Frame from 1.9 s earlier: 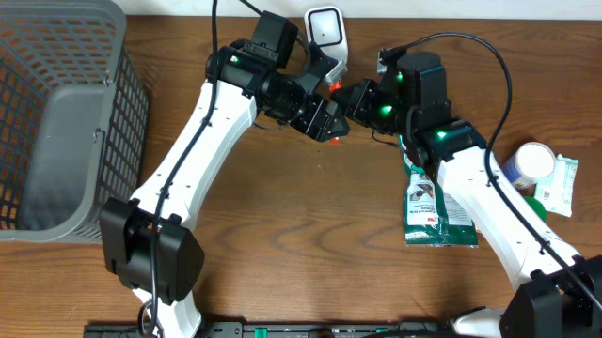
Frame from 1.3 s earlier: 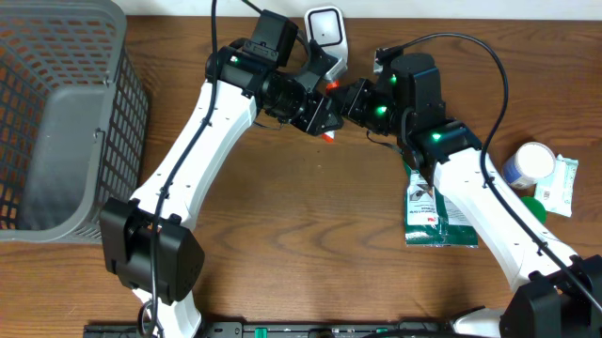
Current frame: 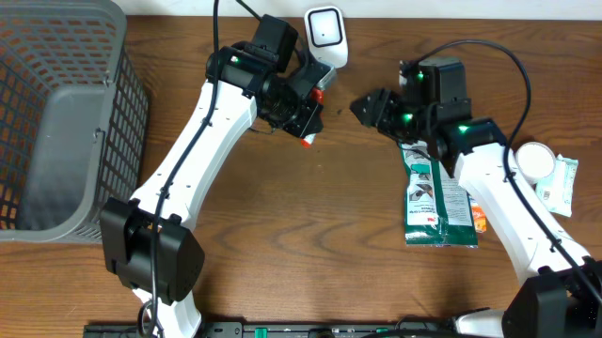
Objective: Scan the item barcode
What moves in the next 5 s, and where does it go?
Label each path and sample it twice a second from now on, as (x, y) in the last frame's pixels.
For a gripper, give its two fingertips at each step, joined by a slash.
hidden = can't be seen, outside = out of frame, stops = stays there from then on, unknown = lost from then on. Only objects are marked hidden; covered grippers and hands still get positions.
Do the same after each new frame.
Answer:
red stick sachet: (313, 117) hidden (339, 49) (323, 12) (309, 4) (308, 17) (302, 34) (306, 31) (306, 18) (316, 29) (340, 58)
robot's left gripper: (317, 127)/(319, 128) (300, 114)/(302, 116) (311, 72)/(312, 74) (313, 20)/(313, 23) outside (292, 23)/(292, 26) (286, 39)/(286, 42) (289, 34)/(289, 36) (289, 22)/(289, 24) (301, 33)/(301, 36) (329, 86)/(331, 88)
robot's right gripper: (353, 106)/(373, 117) (369, 143)/(408, 151) (375, 156)/(417, 163) (375, 156)/(418, 163) (375, 156)/(418, 163) (375, 156)/(418, 163) (375, 156)/(418, 163) (375, 156)/(418, 163) (375, 156)/(418, 163) (375, 157)/(418, 163) (372, 157)/(412, 163)

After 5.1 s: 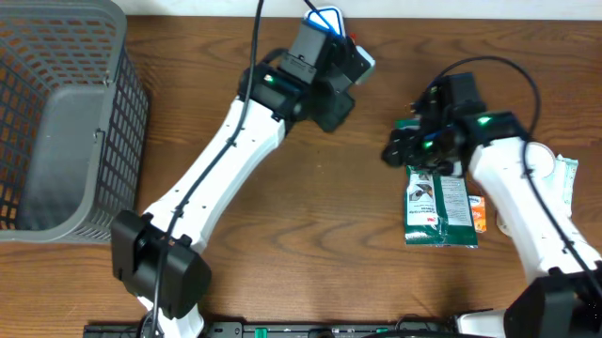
red stick sachet: (344, 64) (411, 159) (427, 162) (443, 166) stops
robot's left gripper: (344, 102)/(346, 104) (417, 156)/(419, 157) (419, 171)/(447, 188) (369, 119)/(404, 134) (222, 110)/(264, 113) (157, 117)/(200, 114) stops
robot's right gripper: (385, 156)/(415, 162) (469, 137)/(501, 157) (465, 137)/(505, 162) (465, 137)/(505, 162) (465, 138)/(504, 163) (465, 138)/(504, 163) (464, 138)/(504, 163) (457, 117)/(507, 131) (446, 168)/(516, 147) (457, 190)/(530, 178) (425, 189)/(483, 176)

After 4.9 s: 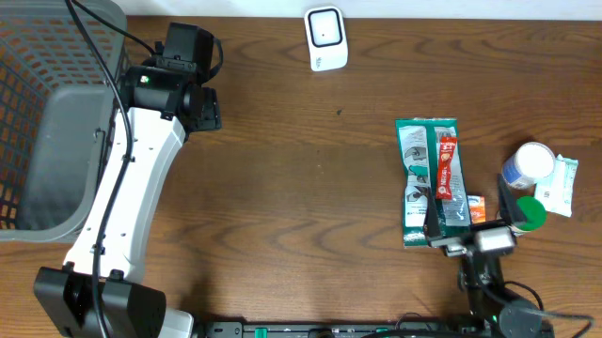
robot's left gripper: (156, 118)/(200, 114) (156, 118)/(200, 114) (156, 118)/(200, 114) (156, 118)/(200, 114) (117, 111)/(170, 101) (54, 183)/(114, 161) (86, 231)/(136, 211) (77, 203)/(128, 192) (97, 183)/(149, 185) (129, 180)/(172, 175) (155, 195)/(193, 189)
robot's right gripper: (431, 189)/(494, 176) (417, 199)/(468, 187) stops

